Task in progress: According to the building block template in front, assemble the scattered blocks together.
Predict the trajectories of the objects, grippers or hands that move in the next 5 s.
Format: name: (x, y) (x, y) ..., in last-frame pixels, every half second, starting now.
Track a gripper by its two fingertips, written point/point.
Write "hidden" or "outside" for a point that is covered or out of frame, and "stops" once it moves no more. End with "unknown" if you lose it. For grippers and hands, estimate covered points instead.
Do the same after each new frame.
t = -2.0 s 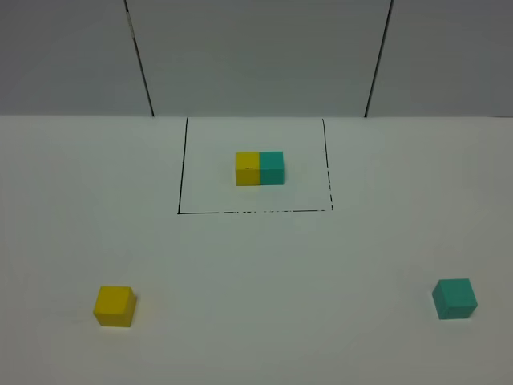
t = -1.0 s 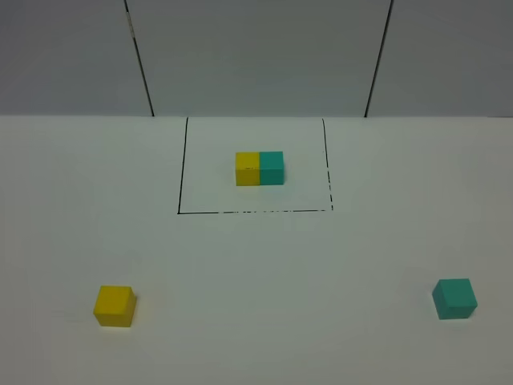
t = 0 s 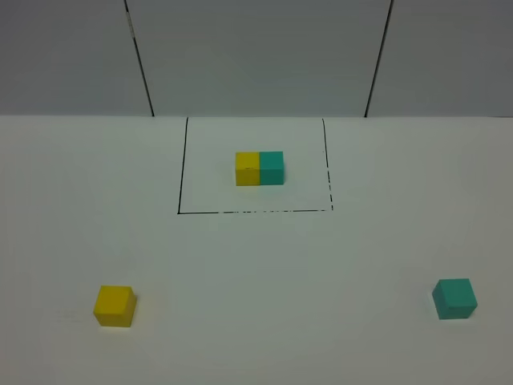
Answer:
yellow cube: (115, 306) (115, 306) (115, 306) (115, 306) (115, 306) (115, 306) (115, 306) (115, 306) (116, 306) (118, 308) (121, 291)
left gripper: outside (0, 282)/(16, 285) (0, 296)/(50, 299) (27, 300)/(100, 306) (64, 304)/(129, 313) (82, 314)/(142, 322) (85, 316)/(144, 323) (88, 312)/(146, 318) (92, 317)/(142, 322) (98, 321)/(135, 325) (101, 301)/(138, 307)

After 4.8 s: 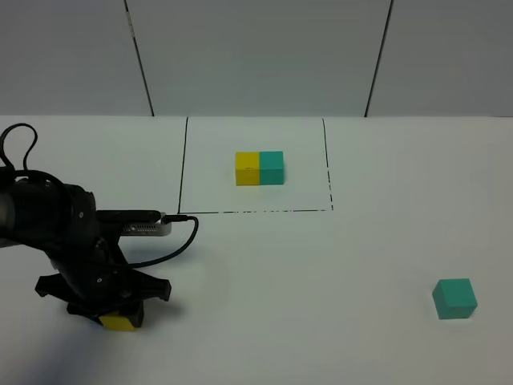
yellow cube: (119, 310) (124, 252) (160, 245) (196, 237) (233, 236) (252, 253) (255, 257) stops
left gripper: (100, 322)/(136, 326) (105, 259)/(141, 269) (148, 250)/(168, 269) (190, 241)/(195, 269) (232, 237)/(228, 267) (250, 250)/(246, 280) (253, 254)/(246, 285) (254, 254)/(243, 284) (259, 246)/(258, 291) (259, 240)/(258, 289) (231, 225)/(237, 270)

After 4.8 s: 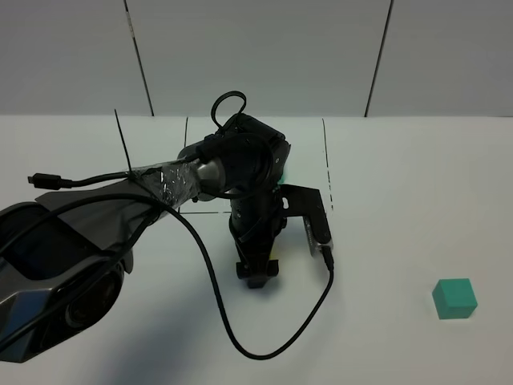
left gripper: (258, 237)/(256, 286) (191, 207)/(210, 247) (124, 177)/(163, 207) (57, 147)/(117, 167) (0, 152)/(10, 167) outside outside outside outside outside outside

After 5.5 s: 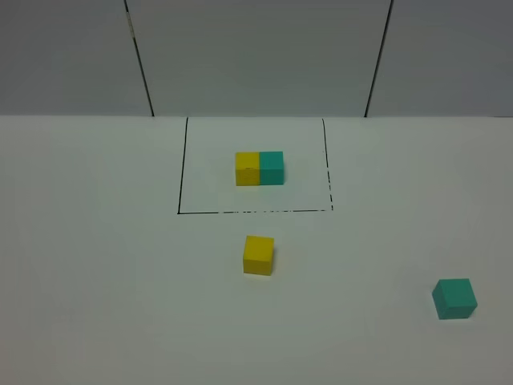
teal cube: (454, 298) (454, 298) (454, 298) (454, 298) (454, 298) (454, 298) (454, 298) (454, 298) (454, 298) (442, 292) (409, 275)
right gripper: outside outside outside (480, 303)/(506, 301) (431, 303)/(486, 300) (412, 307)/(478, 302) (412, 314)/(476, 309) (418, 315)/(475, 310) (430, 312)/(474, 309) (427, 307)/(459, 301) (399, 298)/(419, 280)

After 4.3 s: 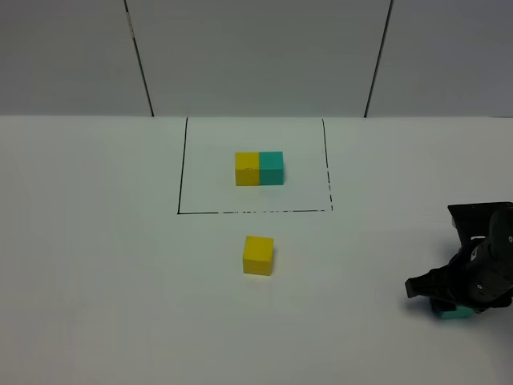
teal cube: (454, 298) (421, 281) (387, 264) (355, 255) (324, 257) (304, 261) (297, 265) (293, 266) (292, 264) (291, 262) (290, 261)
right gripper: (437, 310)/(474, 308) (409, 301)/(433, 287) (381, 292)/(393, 267) (351, 288)/(356, 255) (319, 289)/(325, 256) (299, 293)/(305, 260) (291, 297)/(297, 264) (287, 299)/(293, 265) (289, 297)/(293, 263) stops

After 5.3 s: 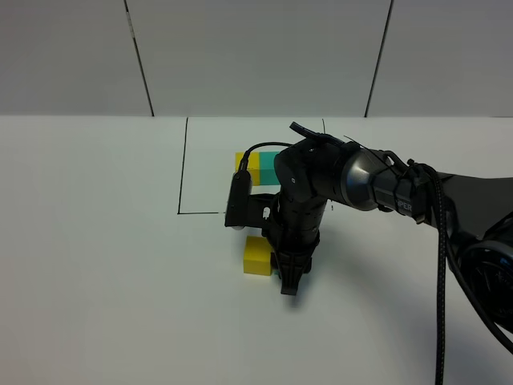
right gripper: (288, 294)/(290, 259) (288, 294)/(289, 259) (290, 295)/(288, 259) (290, 293)/(286, 246) (288, 279)/(286, 230) (317, 263)/(322, 223) (404, 249)/(424, 228) (480, 236)/(511, 233) outside outside outside

